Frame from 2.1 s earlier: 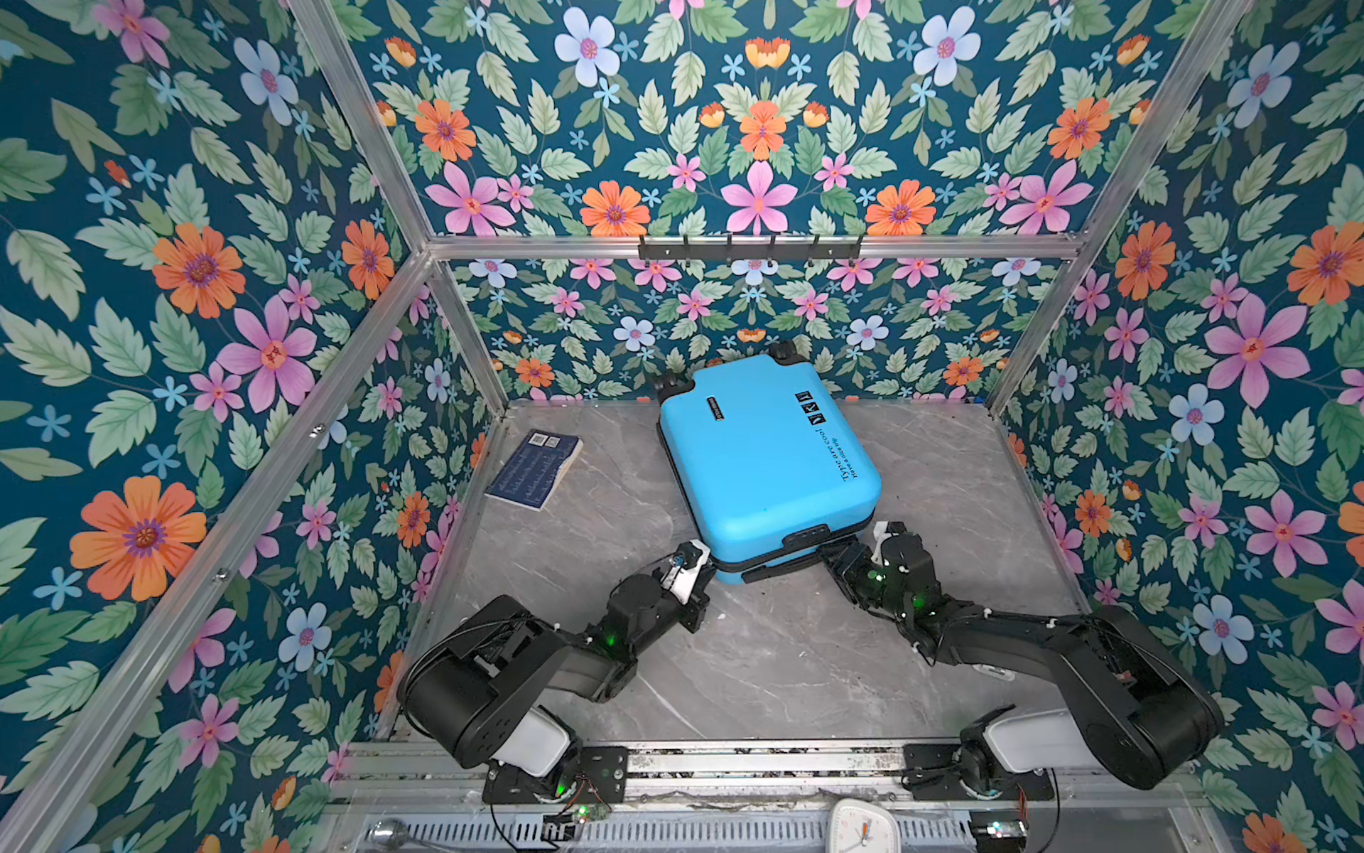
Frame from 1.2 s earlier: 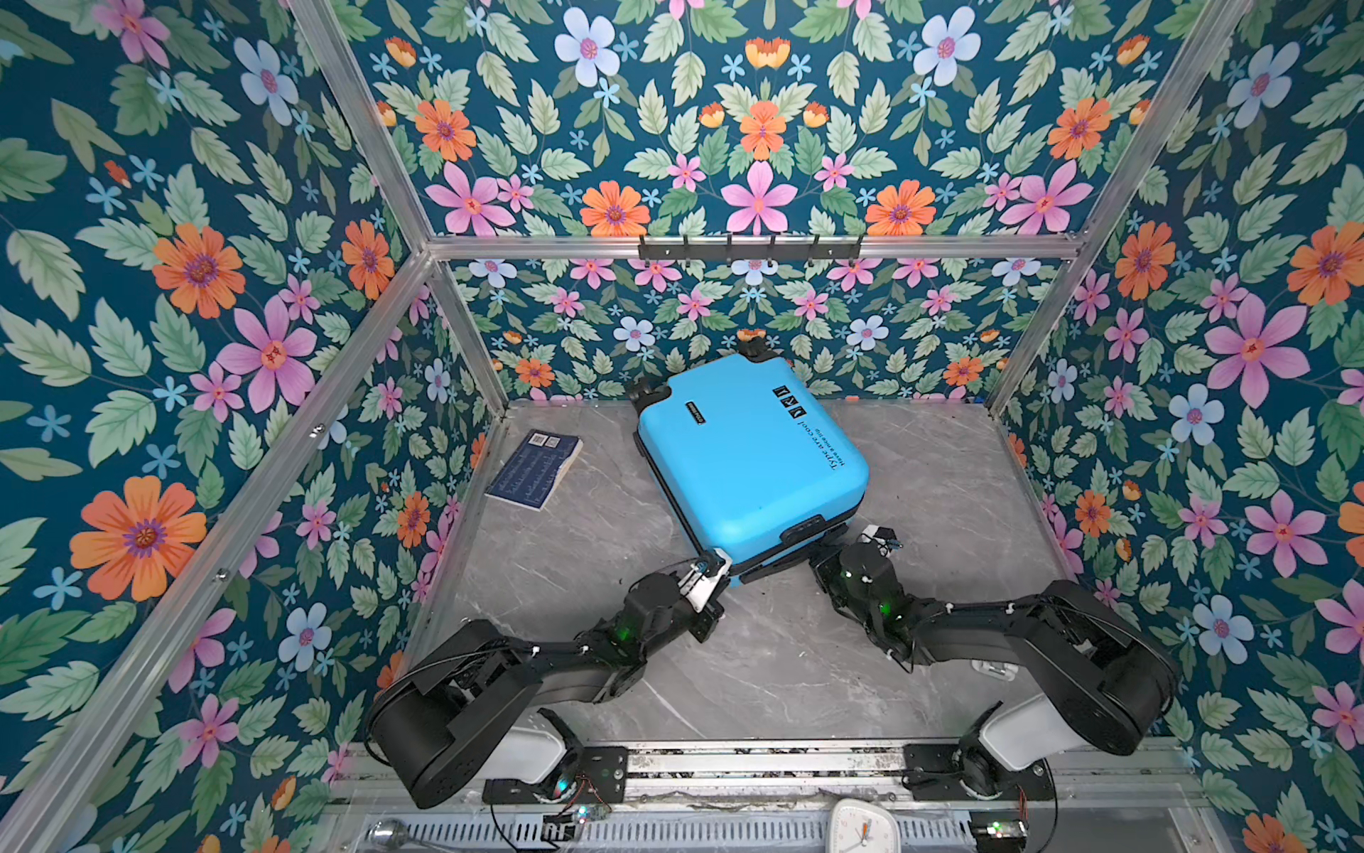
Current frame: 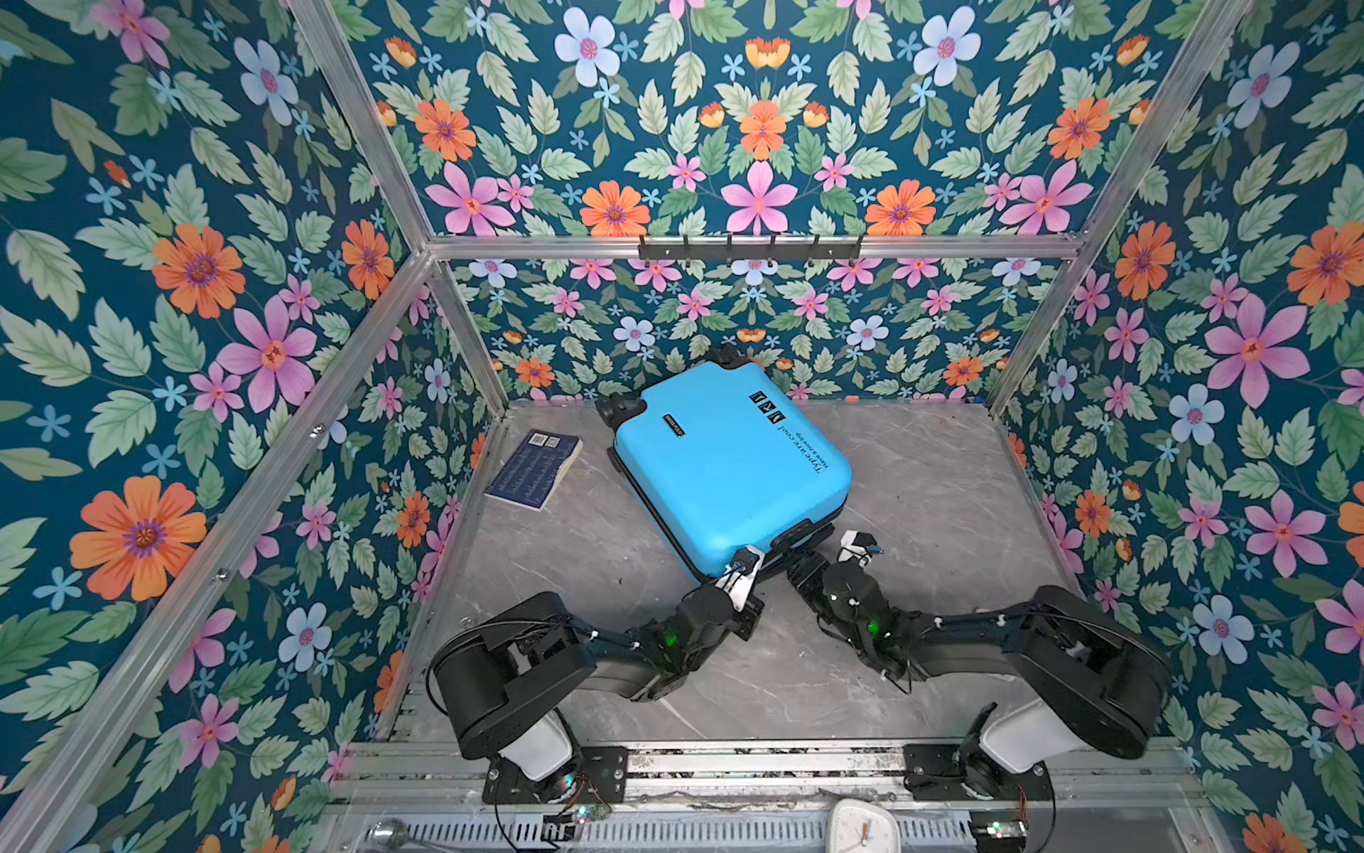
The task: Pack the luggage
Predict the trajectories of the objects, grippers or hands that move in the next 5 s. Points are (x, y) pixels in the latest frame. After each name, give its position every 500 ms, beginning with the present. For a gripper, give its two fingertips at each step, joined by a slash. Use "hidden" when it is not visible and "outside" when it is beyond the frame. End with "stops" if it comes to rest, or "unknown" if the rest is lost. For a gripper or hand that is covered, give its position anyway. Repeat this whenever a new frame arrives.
blue suitcase: (729, 467) (724, 471) (717, 466) (696, 470) (686, 476) (683, 476) (680, 473) (701, 468) (732, 458) stops
robot's left gripper: (758, 575)/(759, 575) (747, 577)/(748, 577) (738, 576)/(739, 577) (756, 564)/(756, 564) (771, 566)/(772, 566) (769, 565)/(770, 565) (775, 567)/(776, 568) (720, 562)/(750, 569) (670, 553)/(702, 553) (678, 589)/(709, 595) (694, 573)/(726, 578)
robot's right gripper: (786, 554)/(797, 567) (872, 524)/(888, 540) (828, 485)/(839, 499) (803, 496)/(813, 508) (787, 519)/(796, 530) (782, 520)/(788, 532) (786, 514)/(787, 515) (798, 543)/(799, 546) (776, 568)/(777, 571) stops

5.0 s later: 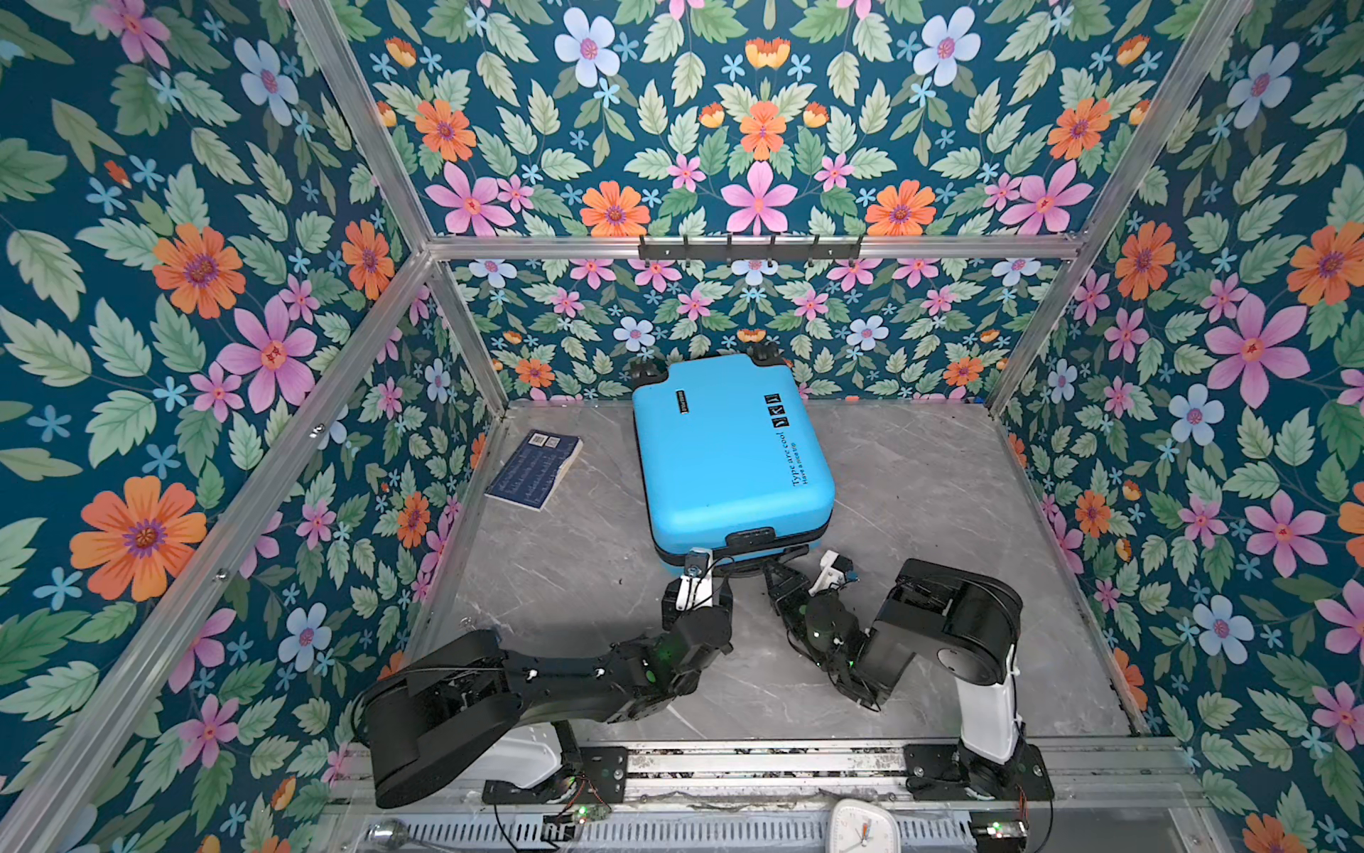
robot's left gripper: (694, 573)/(726, 578) (689, 569)/(713, 571) (714, 575)/(715, 575) (740, 573)/(741, 574) (659, 583)/(700, 585) (668, 578)/(699, 581) (676, 559)/(707, 559) (681, 553)/(689, 553) (698, 558)/(701, 559) (758, 575)/(760, 576) (695, 548)/(729, 553)

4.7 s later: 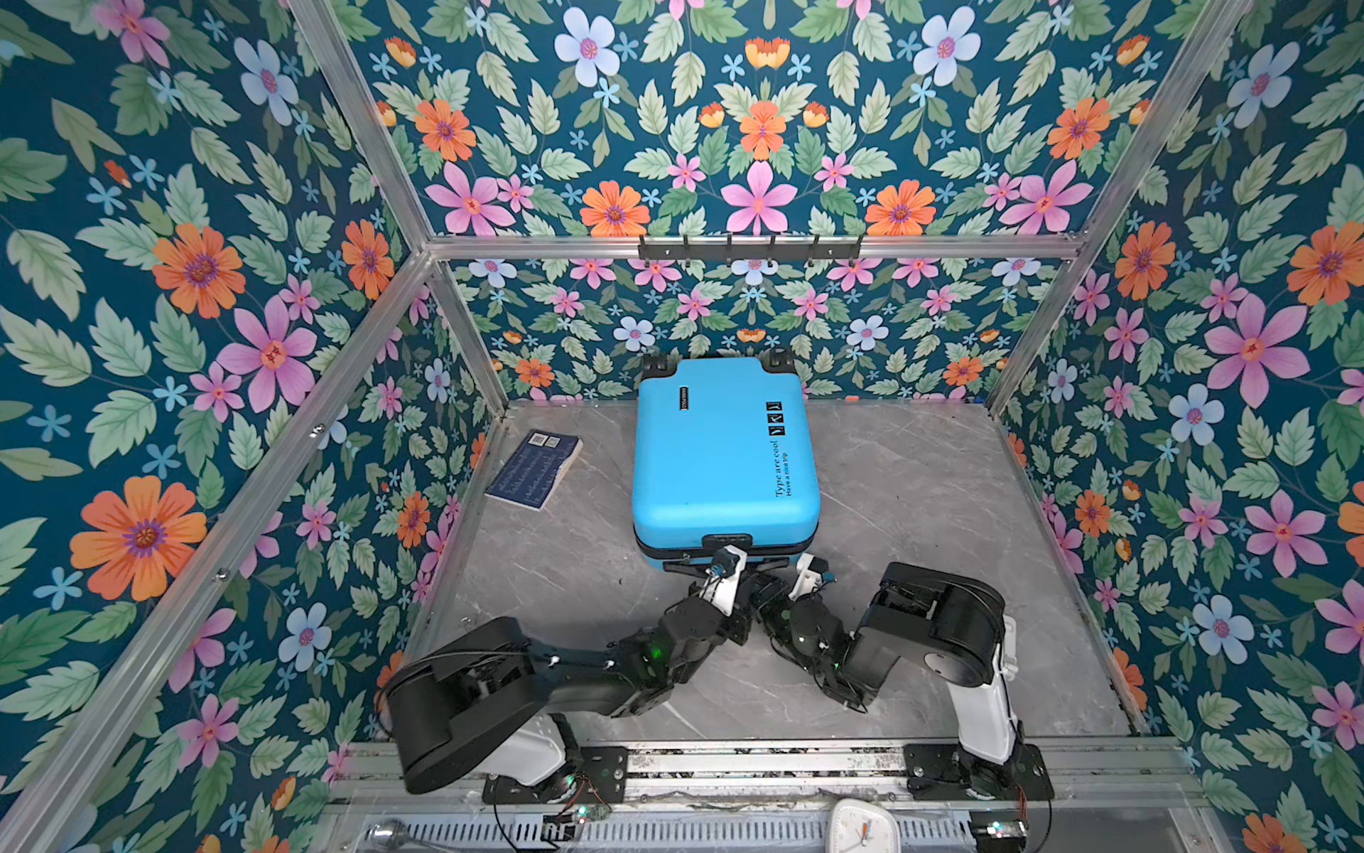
robot's left gripper: (747, 573)/(754, 577) (678, 539)/(719, 541) (623, 535)/(666, 524) (616, 547)/(651, 536) (637, 581)/(669, 581) (642, 566)/(674, 568) (648, 567)/(678, 570) (662, 580)/(693, 587) (670, 584)/(704, 594) (673, 553)/(710, 559) (681, 542)/(713, 548)
robot's right gripper: (742, 571)/(744, 574) (760, 573)/(764, 580) (759, 583)/(773, 587) (744, 591)/(760, 598) (747, 582)/(758, 595) (732, 570)/(741, 579) (739, 554)/(746, 565) (743, 553)/(743, 554) (744, 563)/(745, 566) stops

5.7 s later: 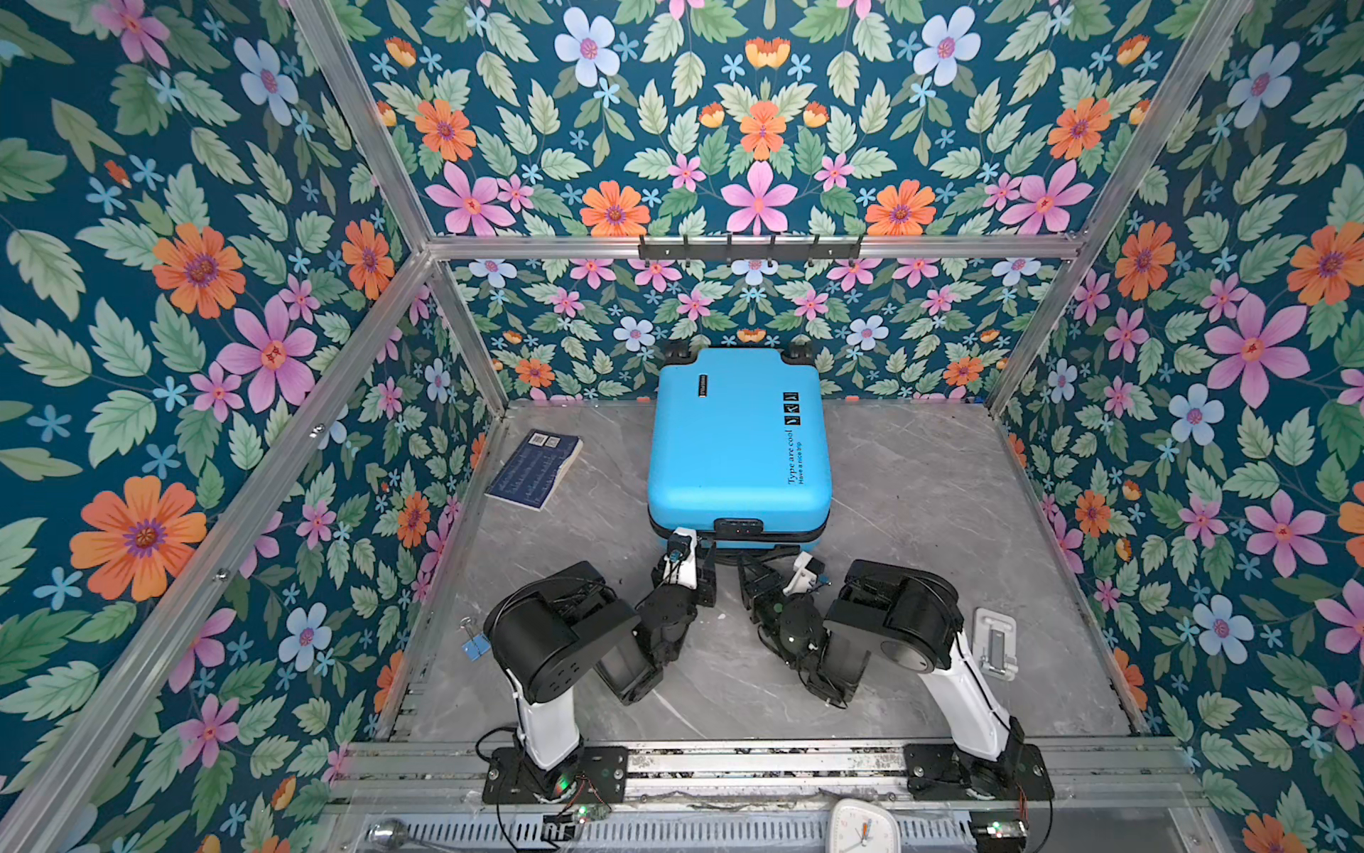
robot's left gripper: (687, 539)/(713, 544) (689, 543)/(709, 546) (700, 547)/(702, 547) (693, 560)/(699, 562) (683, 544)/(702, 549) (687, 538)/(707, 542) (691, 535)/(695, 536) (695, 535)/(697, 535) (707, 540)/(708, 540) (761, 560)/(762, 561) (730, 550)/(758, 567)

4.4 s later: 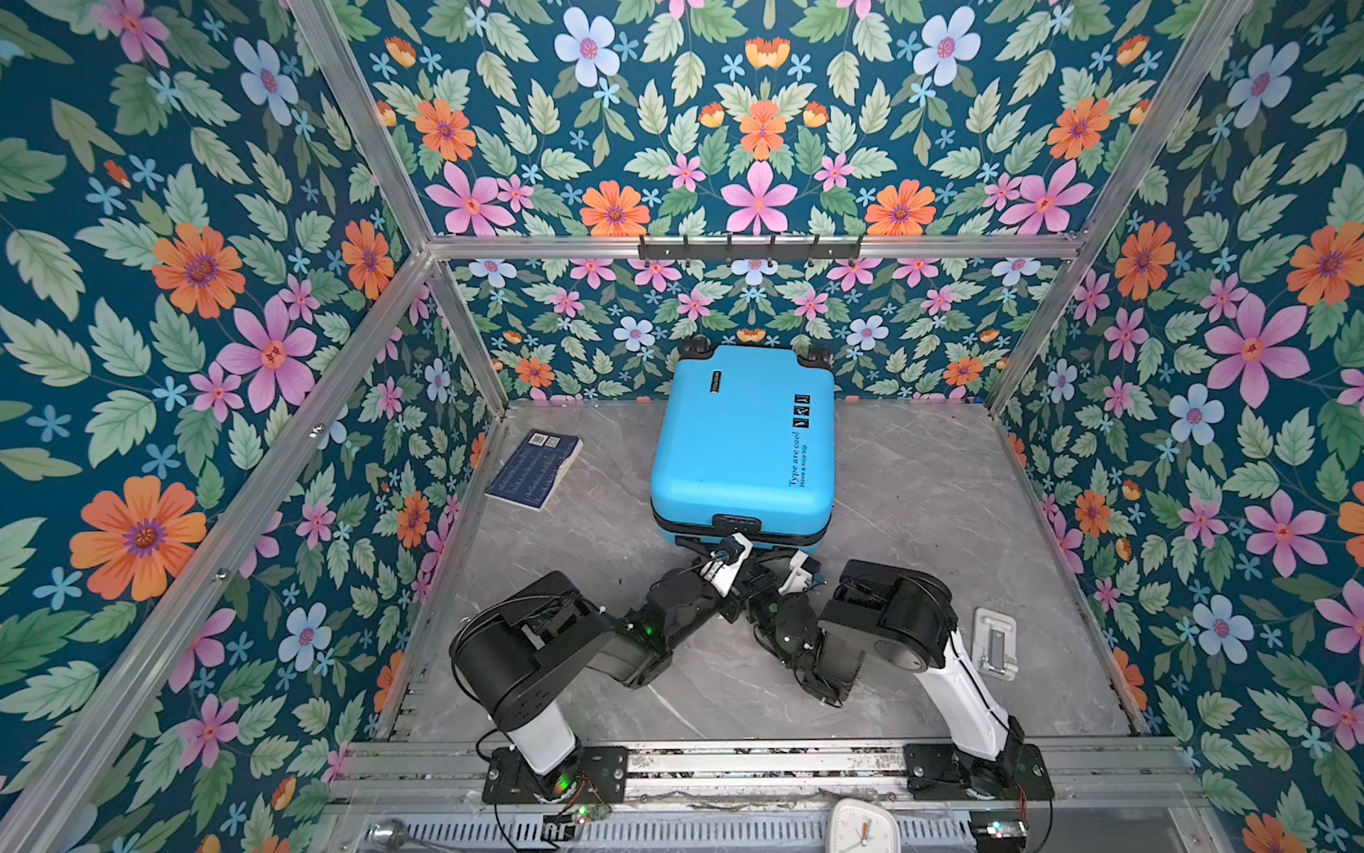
robot's left gripper: (757, 561)/(757, 562) (742, 559)/(756, 570) (683, 562)/(708, 557) (704, 589)/(722, 575) (731, 597)/(742, 583) (742, 591)/(748, 578) (743, 582)/(749, 568) (747, 572)/(747, 568) stops
robot's right gripper: (736, 560)/(736, 563) (737, 564)/(738, 568) (749, 580)/(755, 592) (758, 589)/(769, 601) (788, 585)/(805, 589) (790, 583)/(802, 582) (767, 586)/(774, 583) (760, 579)/(768, 576) (761, 570)/(773, 566) (757, 561)/(764, 560) (761, 554)/(761, 554)

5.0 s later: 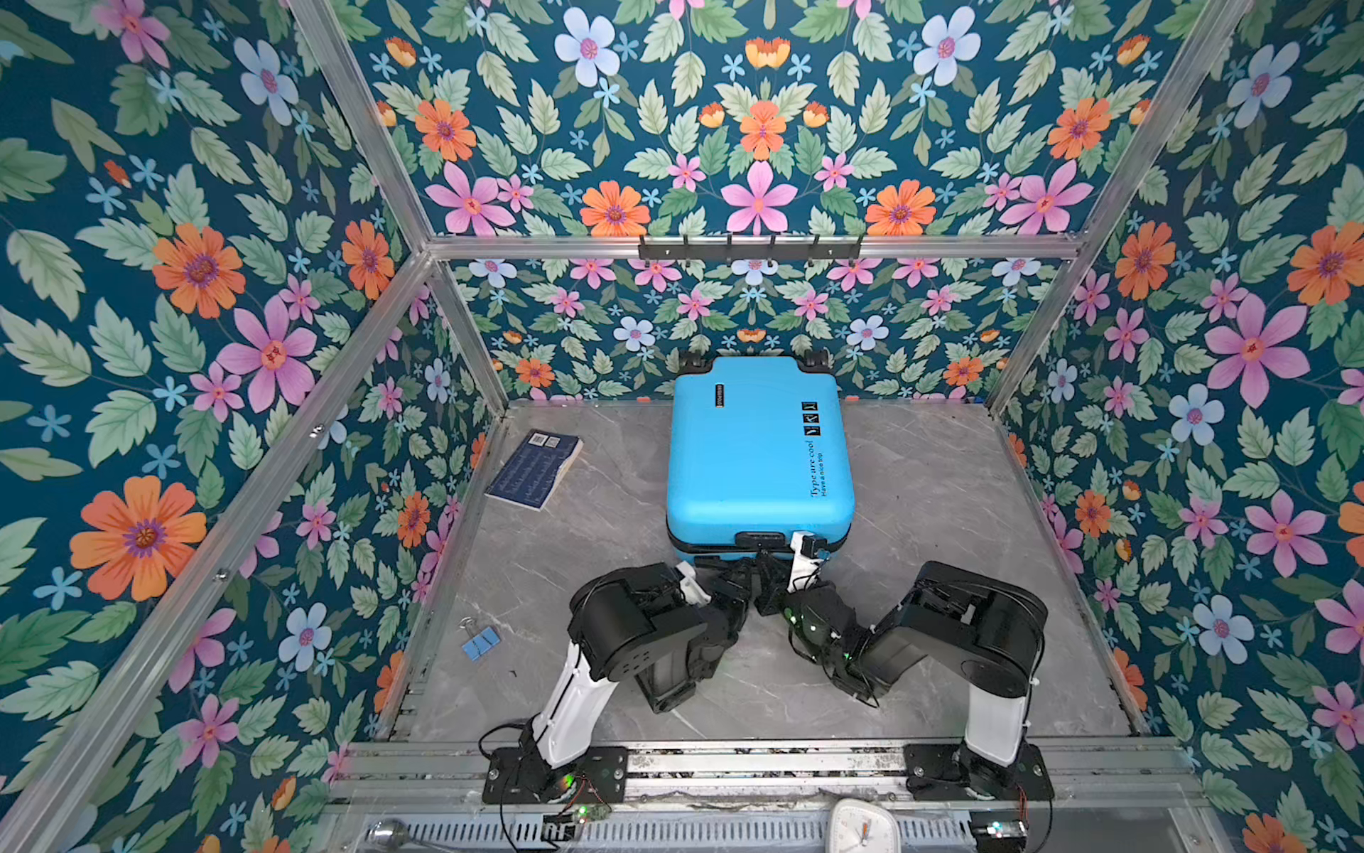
blue suitcase: (759, 458) (759, 458) (763, 463) (748, 467) (747, 467) (745, 465) (740, 462) (732, 460) stops
robot's right gripper: (761, 554)/(761, 554) (787, 556)/(787, 556) (815, 561)/(816, 561) (868, 554)/(868, 555) (838, 558)/(845, 558) (796, 575)/(807, 572) (783, 566)/(792, 564) (781, 554)/(786, 554) (792, 550)/(793, 550) (841, 550)/(841, 550) (800, 550)/(811, 550)

